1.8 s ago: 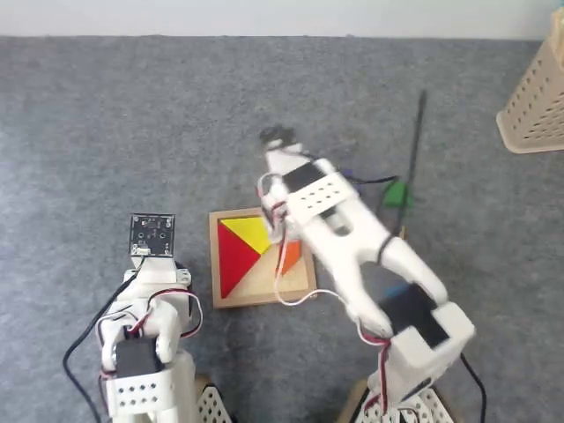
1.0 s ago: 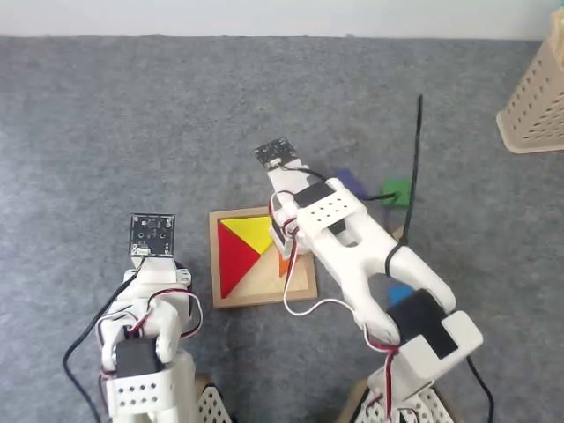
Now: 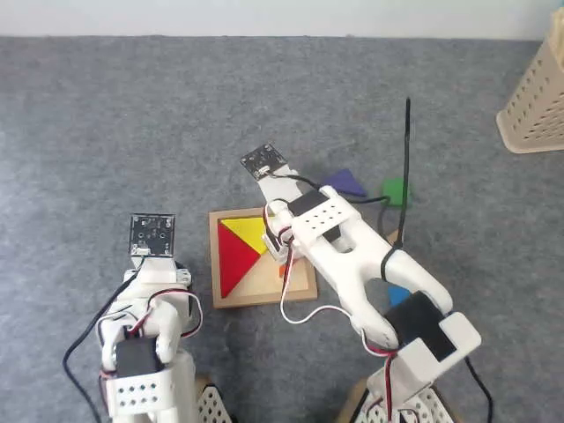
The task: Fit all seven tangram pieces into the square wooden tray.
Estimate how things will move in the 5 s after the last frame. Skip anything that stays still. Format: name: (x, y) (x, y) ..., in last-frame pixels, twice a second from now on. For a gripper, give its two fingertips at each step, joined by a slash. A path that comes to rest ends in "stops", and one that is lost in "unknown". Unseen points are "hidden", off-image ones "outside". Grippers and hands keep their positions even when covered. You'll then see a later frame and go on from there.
small brown triangle: (395, 240) (395, 240) (395, 240) (395, 240) (394, 238) (394, 236) hidden (285, 249) (284, 249) (280, 253) (276, 258)
right gripper: (284, 252)/(300, 242) (298, 241)/(314, 233) (335, 226)/(353, 219) (382, 239)/(406, 241) (381, 234)/(406, 240) (385, 234)/(405, 237) (333, 226)/(352, 223) (292, 241)/(310, 235) (274, 246)/(293, 241) (270, 249)/(289, 245) (264, 256)/(284, 250)

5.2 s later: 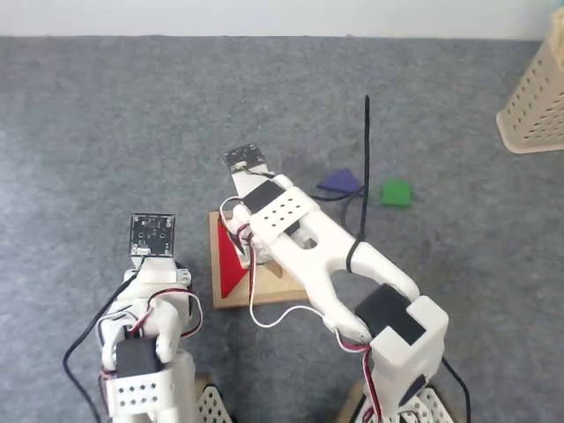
green square: (397, 193) (397, 193) (397, 193) (397, 193) hidden hidden (393, 193) (388, 193) (385, 190) (382, 188) (389, 188)
right gripper: (262, 260)/(281, 252) (262, 261)/(282, 252) (265, 261)/(284, 251) (271, 251)/(291, 242) (327, 225)/(348, 219) (369, 204)/(395, 200) (375, 201)/(405, 197) (374, 204)/(404, 199) (374, 188)/(404, 188) (368, 175)/(398, 184) (373, 176)/(404, 187)

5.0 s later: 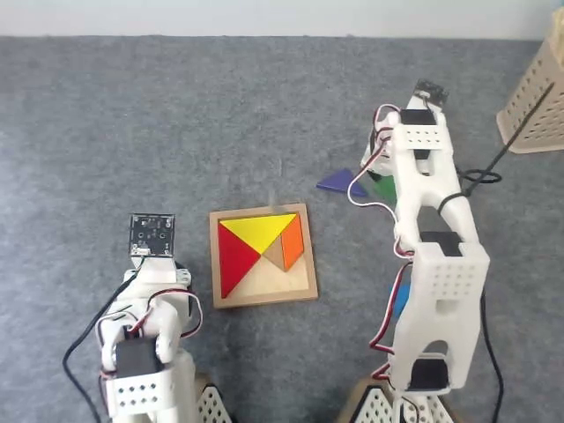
green square: (389, 188) (396, 195) (399, 200) (394, 199) (387, 197) hidden hidden hidden hidden hidden (264, 275)
right gripper: (373, 176)/(404, 187) (379, 191)/(410, 196) (383, 202)/(413, 202) (378, 203)/(407, 199) (344, 220)/(371, 211) (296, 262)/(318, 243) (276, 278)/(295, 256) (263, 284)/(281, 262) (258, 284)/(277, 262) (256, 285)/(276, 263) (253, 286)/(274, 262)

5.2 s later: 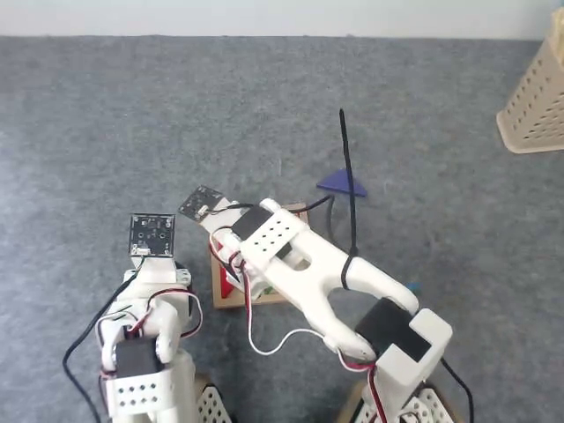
small blue triangle: (401, 297) (401, 297) (401, 297) (401, 297) (401, 297) (401, 297) (397, 293) (385, 274) hidden hidden (379, 270)
right gripper: (251, 287)/(272, 262) (267, 273)/(287, 252) (275, 271)/(296, 250) (300, 267)/(323, 248) (373, 285)/(399, 272) (383, 295)/(411, 287) (381, 295)/(406, 292) (372, 275)/(393, 273) (369, 268)/(385, 262) (371, 270)/(379, 254) (381, 274)/(378, 256)

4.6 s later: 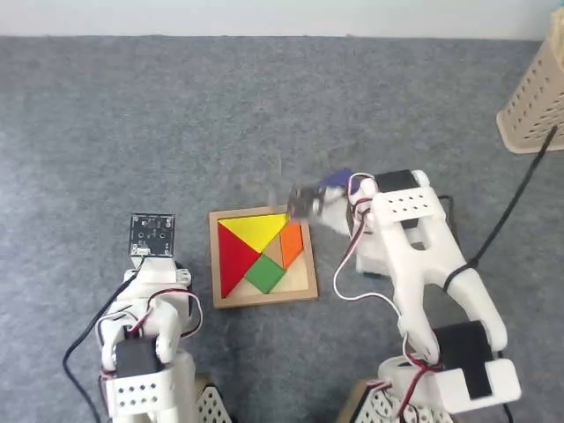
small blue triangle: hidden (379, 270) (382, 278) (369, 277) hidden hidden hidden hidden (370, 269) (370, 270) hidden
right gripper: (371, 271)/(378, 253) (384, 275)/(378, 257) (388, 284)/(380, 266) (374, 286)/(374, 267) (366, 273)/(376, 254) (351, 271)/(361, 251) (357, 275)/(367, 254) (361, 276)/(371, 256) (362, 276)/(373, 257) (361, 280)/(373, 262) (360, 283)/(371, 266)

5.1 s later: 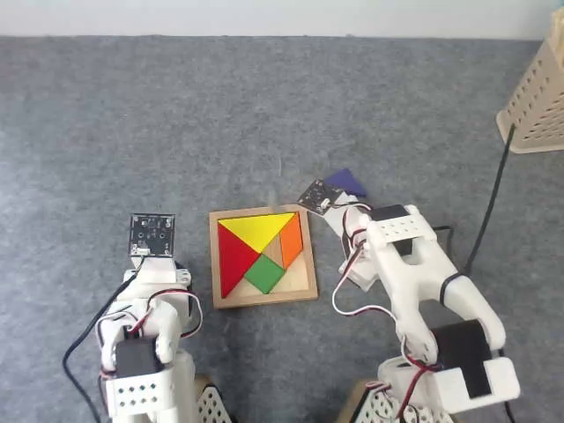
small blue triangle: hidden hidden hidden hidden hidden hidden hidden (252, 274) (251, 275) (248, 281) (245, 294)
right gripper: (360, 283)/(371, 266) (322, 283)/(329, 265) (283, 282)/(288, 264) (259, 283)/(261, 264) (255, 285)/(256, 266) (254, 286)/(255, 266) (261, 277)/(267, 259) (265, 270)/(274, 254) (254, 274)/(263, 258) (244, 286)/(253, 270) (248, 294)/(255, 278)

